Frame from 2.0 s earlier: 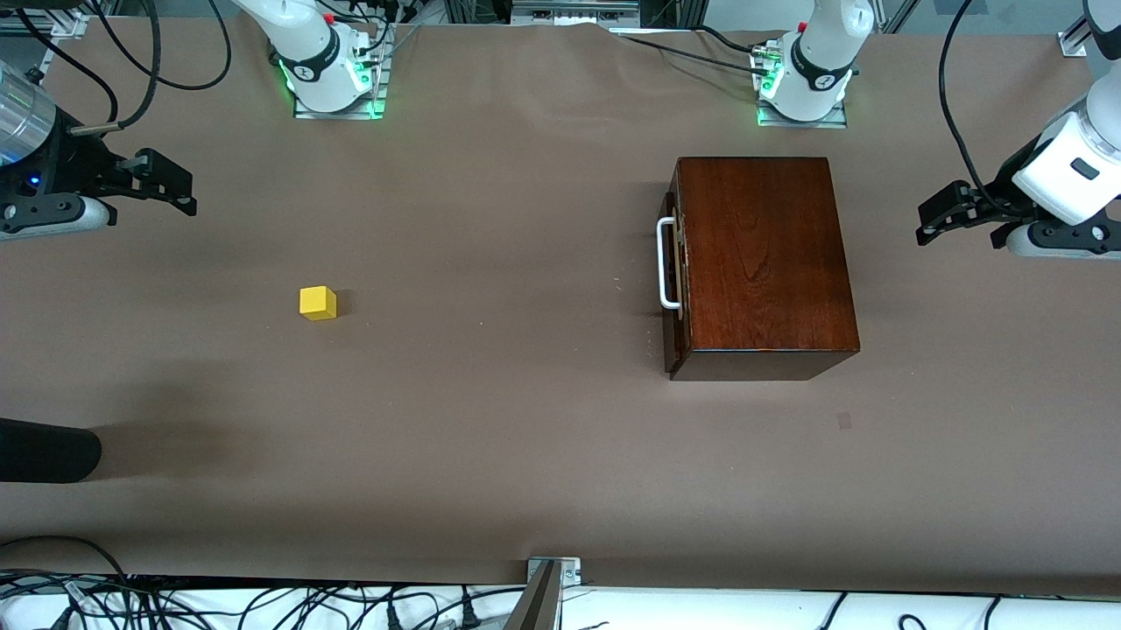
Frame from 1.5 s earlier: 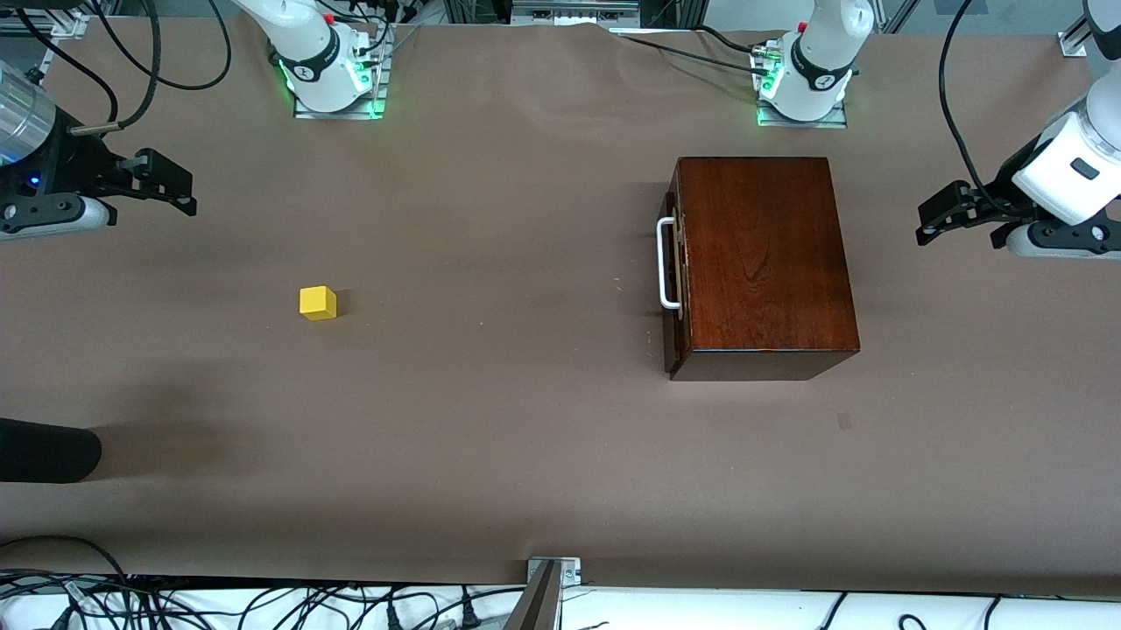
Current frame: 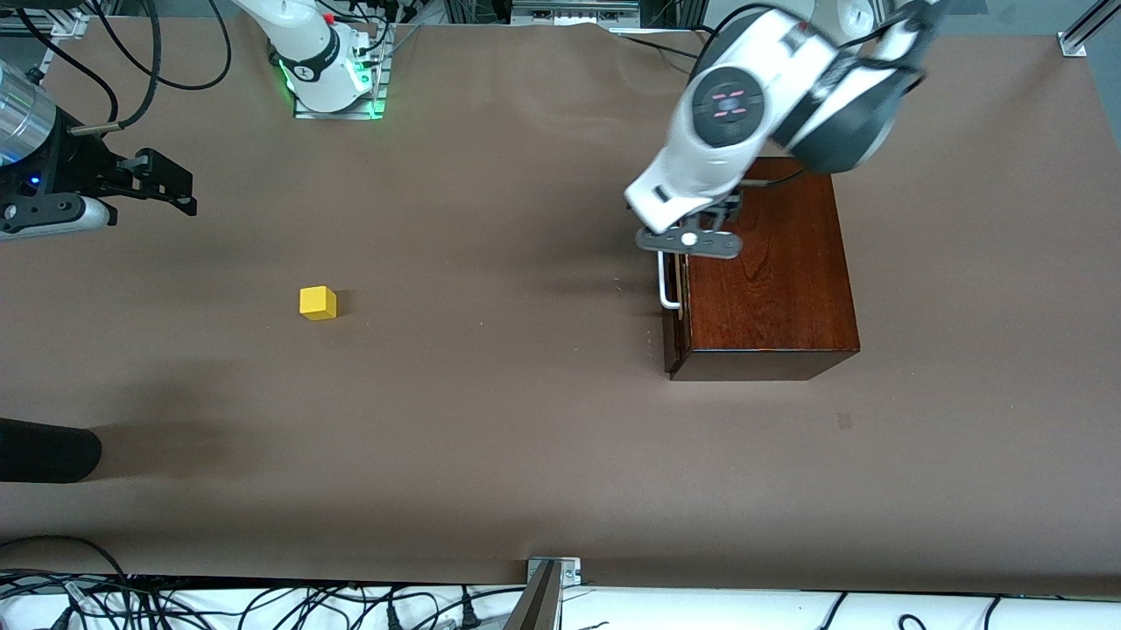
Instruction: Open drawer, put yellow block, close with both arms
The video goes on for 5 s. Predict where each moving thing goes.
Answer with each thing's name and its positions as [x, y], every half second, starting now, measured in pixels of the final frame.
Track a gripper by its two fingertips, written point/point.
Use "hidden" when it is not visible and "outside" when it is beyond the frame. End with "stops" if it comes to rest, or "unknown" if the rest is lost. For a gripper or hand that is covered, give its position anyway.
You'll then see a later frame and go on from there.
wooden drawer with white handle: [750, 264] [750, 264] [750, 264] [750, 264] [749, 264] [732, 264] [716, 264] [704, 264] [696, 264] stops
robot's left gripper: [649, 209]/[706, 216] [624, 230]/[675, 233] [624, 242]/[674, 244] [620, 251]/[669, 251] [618, 253]/[665, 253] [606, 250]/[653, 250] [571, 255]/[618, 256] [562, 257]/[609, 257] [553, 259]/[602, 259] [595, 236]/[653, 229] [752, 245]/[823, 245]
robot's right gripper: [119, 218]/[191, 210] [123, 224]/[196, 215] [161, 240]/[230, 229] [218, 282]/[278, 271] [260, 310]/[312, 301] [277, 315]/[325, 308] [288, 311]/[333, 305] [299, 309]/[331, 305] [301, 312]/[327, 308] [278, 312]/[307, 306] [337, 300]/[368, 285]

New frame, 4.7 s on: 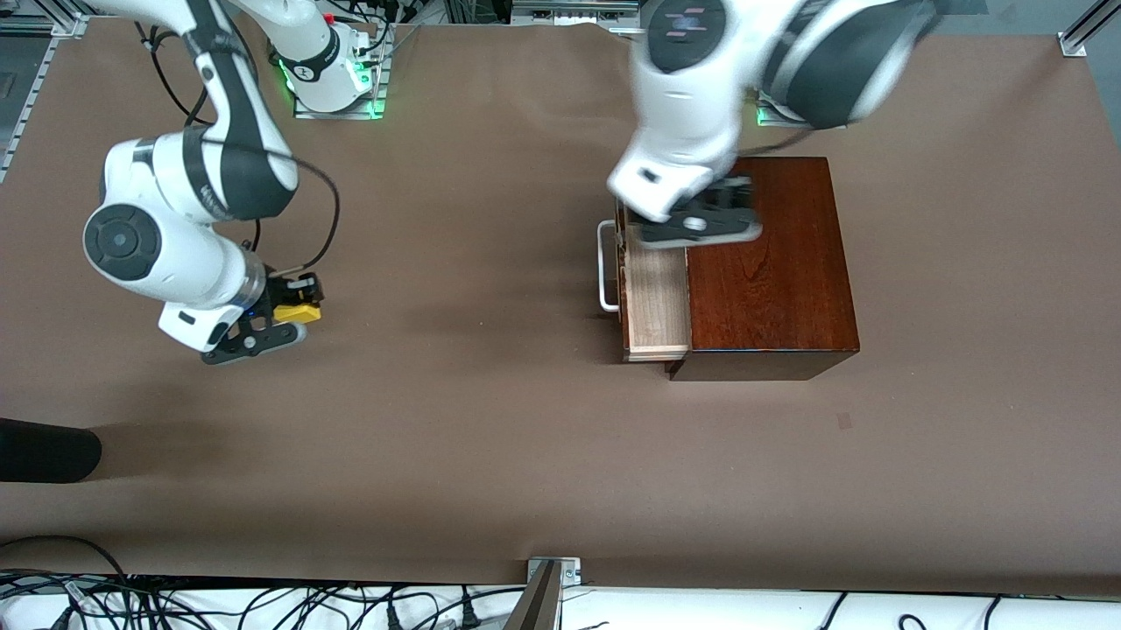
yellow block: [298, 308] hidden [566, 205] [585, 204] [617, 202] [643, 205] [642, 215] [642, 229] stops
robot's left gripper: [660, 226]/[725, 220] [825, 255]/[897, 259] [930, 245]/[1004, 248] [925, 232]/[996, 234] stops
robot's right gripper: [283, 311]/[314, 302] [391, 282]/[420, 262] [509, 233]/[526, 206] [605, 208]/[612, 180] [646, 198]/[643, 173] [650, 224]/[645, 199] [648, 232]/[643, 208] [646, 245]/[642, 221] [645, 249]/[642, 225] [639, 264]/[634, 223] [648, 252]/[649, 208]

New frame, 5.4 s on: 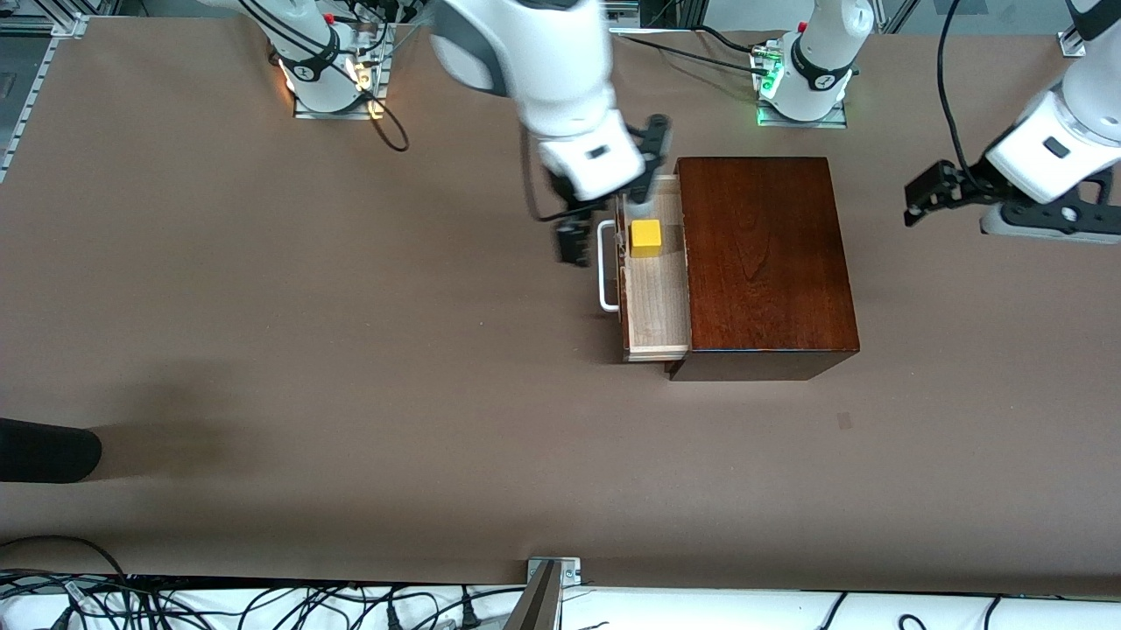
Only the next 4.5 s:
wooden drawer with white handle: [692, 264] [692, 264] [692, 264] [692, 264] [693, 264] [725, 264] [747, 264] stops
robot's left gripper: [912, 218]/[983, 225] [838, 173]/[895, 210] [706, 181]/[736, 236] [601, 205]/[604, 257] [595, 242]/[588, 288] [627, 242]/[623, 289] [656, 247]/[652, 295] [632, 222]/[640, 271] [682, 183]/[720, 226] [880, 230]/[950, 259]
robot's right gripper: [583, 264]/[601, 212] [369, 264]/[420, 211] [184, 257]/[257, 217] [127, 238]/[201, 215] [90, 228]/[163, 213] [75, 224]/[151, 209] stops

